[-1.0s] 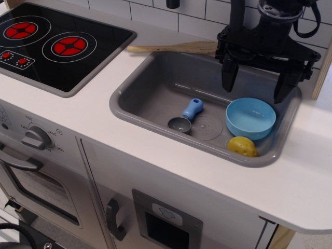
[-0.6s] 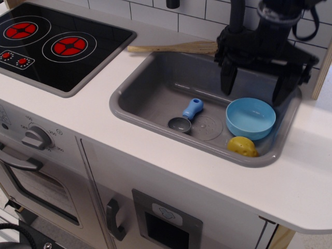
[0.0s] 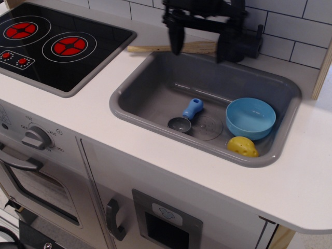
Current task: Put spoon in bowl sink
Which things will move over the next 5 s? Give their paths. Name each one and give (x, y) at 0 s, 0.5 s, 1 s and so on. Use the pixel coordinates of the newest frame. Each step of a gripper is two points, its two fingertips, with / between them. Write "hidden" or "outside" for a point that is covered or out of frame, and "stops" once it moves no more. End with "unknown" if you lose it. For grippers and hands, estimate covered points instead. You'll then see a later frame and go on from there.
gray spoon with blue handle: (187, 115) (187, 115) (187, 115) (185, 114) (184, 114) (182, 111) (177, 99) (179, 82) (216, 79) (230, 95) (246, 106)
black robot gripper: (176, 54)/(219, 63) (168, 78)/(206, 87) (158, 96)/(191, 107) (160, 108)/(193, 118) (163, 110)/(195, 120) (174, 110)/(192, 115) (169, 99)/(187, 103) (167, 81)/(186, 81) (202, 78)/(219, 72) (216, 94)/(232, 87) (232, 104)/(248, 96)

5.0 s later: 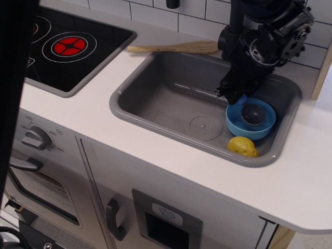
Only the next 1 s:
gray spoon with blue handle: (246, 106) (251, 112) (248, 110)
black robot gripper: (232, 104)/(248, 96) (238, 110)/(259, 102) (242, 96)/(276, 86)

